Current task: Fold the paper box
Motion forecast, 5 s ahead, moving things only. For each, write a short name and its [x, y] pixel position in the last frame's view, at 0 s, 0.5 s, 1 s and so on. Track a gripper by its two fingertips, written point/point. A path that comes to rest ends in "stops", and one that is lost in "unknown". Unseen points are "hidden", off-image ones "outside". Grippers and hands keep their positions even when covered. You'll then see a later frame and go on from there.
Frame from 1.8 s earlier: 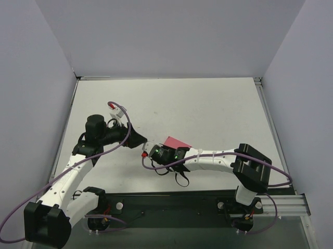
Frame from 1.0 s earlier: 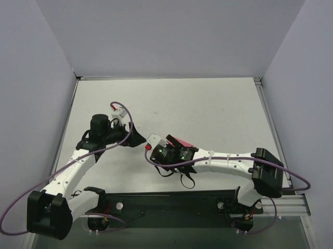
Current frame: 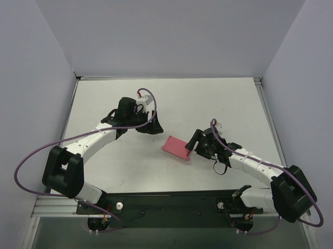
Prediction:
pink paper box: [176, 148] [177, 150] [175, 148] [172, 149] [170, 147] [168, 146] [168, 144] [169, 145] [170, 148] hidden [176, 153]
robot's left gripper: [152, 128]/[163, 131] [154, 131]/[165, 133] [156, 136]/[166, 139] [153, 134]/[164, 136] [158, 141]/[166, 140] [164, 142]/[166, 141] [161, 141]/[163, 140] [162, 142]/[164, 140] [161, 144]/[166, 139] [148, 139]/[155, 135] [135, 130]/[145, 129]
robot's right gripper: [186, 147]/[197, 152] [187, 151]/[192, 154] [187, 150]/[188, 151] [185, 151]/[186, 152] [183, 147]/[184, 148] [175, 148]/[184, 149] [162, 159]/[175, 147] [165, 153]/[172, 143] [169, 150]/[171, 145] [175, 150]/[178, 145] [175, 158]/[177, 152]

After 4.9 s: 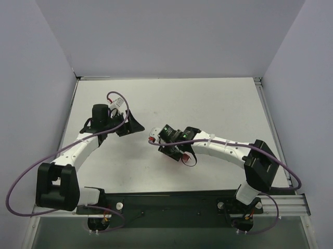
robot's left gripper: [135, 131]/[144, 128] [136, 132]/[147, 133] [143, 134]/[153, 137] [152, 140]/[160, 145] [157, 141]/[162, 145] [159, 140]/[163, 143] [159, 140]/[163, 144] [160, 141]/[163, 144] [162, 143]/[163, 144] stops

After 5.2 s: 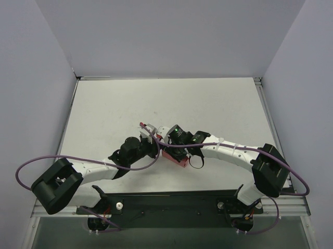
robot's right gripper: [174, 158]/[177, 153] [173, 158]/[176, 153] [173, 158]/[176, 153] [173, 158]/[176, 153] [173, 157]/[177, 152] [178, 152]/[188, 145] [189, 155]/[197, 151] [191, 159]/[196, 156] [190, 158]/[193, 156] stops

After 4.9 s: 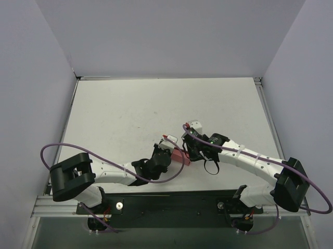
robot's right gripper: [191, 157]/[193, 157] [192, 154]/[194, 154] [194, 155]/[196, 155] [194, 154]/[196, 154] [194, 154]/[196, 154] [195, 154]/[197, 155] [196, 156]/[201, 155] [197, 153]/[202, 153] [196, 152]/[200, 152] [196, 153]/[198, 152] [196, 154]/[198, 154]

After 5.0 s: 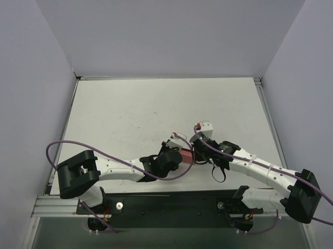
robot's left gripper: [171, 147]/[171, 147] [171, 147]/[171, 147] [167, 149]/[173, 154] [153, 141]/[163, 146] [164, 141]/[171, 144] [169, 143]/[173, 145] [170, 144]/[172, 146] [172, 145]/[172, 145] stops

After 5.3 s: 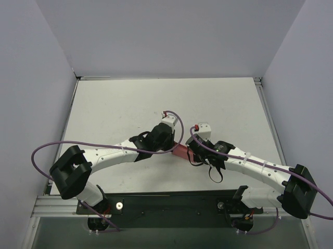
robot's left gripper: [174, 143]/[174, 143] [174, 143]/[174, 143] [174, 142]/[174, 142] [173, 141]/[173, 141] [173, 141]/[173, 141] [168, 141]/[172, 143] [165, 137]/[173, 140] [166, 136]/[175, 138] [169, 138]/[176, 140] [172, 139]/[175, 140] [172, 139]/[175, 140]

